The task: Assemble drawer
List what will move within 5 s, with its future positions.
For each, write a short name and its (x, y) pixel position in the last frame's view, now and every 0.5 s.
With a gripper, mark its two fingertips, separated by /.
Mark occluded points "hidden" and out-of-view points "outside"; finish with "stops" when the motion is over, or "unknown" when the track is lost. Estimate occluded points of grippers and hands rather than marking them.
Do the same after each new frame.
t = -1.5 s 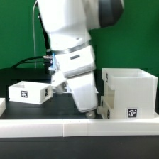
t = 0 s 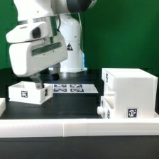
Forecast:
white drawer with knob: (31, 92) (31, 92) (31, 92) (31, 92) (31, 92) (31, 92) (31, 92) (31, 92) (31, 92) (38, 92) (44, 92)
gripper: (43, 88)/(55, 80) (26, 85)/(47, 81) (26, 85)/(49, 82) (27, 84)/(49, 83) (32, 84)/(52, 84) (35, 89)/(54, 89) (37, 95)/(56, 96) (45, 96)/(49, 96) (48, 95)/(49, 95) (60, 90)/(61, 90) (66, 89)/(67, 89)

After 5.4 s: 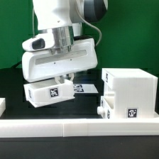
white drawer with knob: (49, 92) (55, 93) (64, 92) (64, 93) (65, 93) (66, 94) (75, 93) (80, 93) (83, 93) (87, 93) (89, 94)
gripper: (64, 91)/(65, 90) (65, 91)/(66, 90) (64, 91)/(64, 90) (64, 91)/(64, 91) (63, 91)/(63, 91) (62, 92)/(62, 92) (70, 90)/(70, 90) (71, 91)/(71, 90) (73, 91)/(73, 91) (76, 92)/(76, 91) (80, 92)/(80, 92)

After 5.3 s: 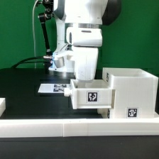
white drawer with knob: (90, 94) (91, 96) (94, 96) (98, 96) (100, 96) stops
gripper: (80, 92)/(80, 92) (80, 94)/(80, 93) (82, 94)/(82, 93) (87, 93)/(86, 93) (88, 93)/(88, 93) (91, 95)/(88, 90) (86, 81)/(82, 76) (77, 78)/(74, 73) (63, 94)/(60, 87) (70, 102)/(68, 93) (75, 102)/(72, 93)

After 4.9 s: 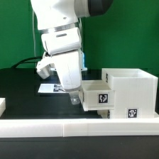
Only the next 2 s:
white drawer with knob: (100, 96) (103, 96) (117, 95) (120, 95) (121, 95)
gripper: (75, 102)/(72, 93) (79, 102)/(76, 93) (95, 100)/(91, 91) (96, 101)/(92, 92) (99, 101)/(95, 92)

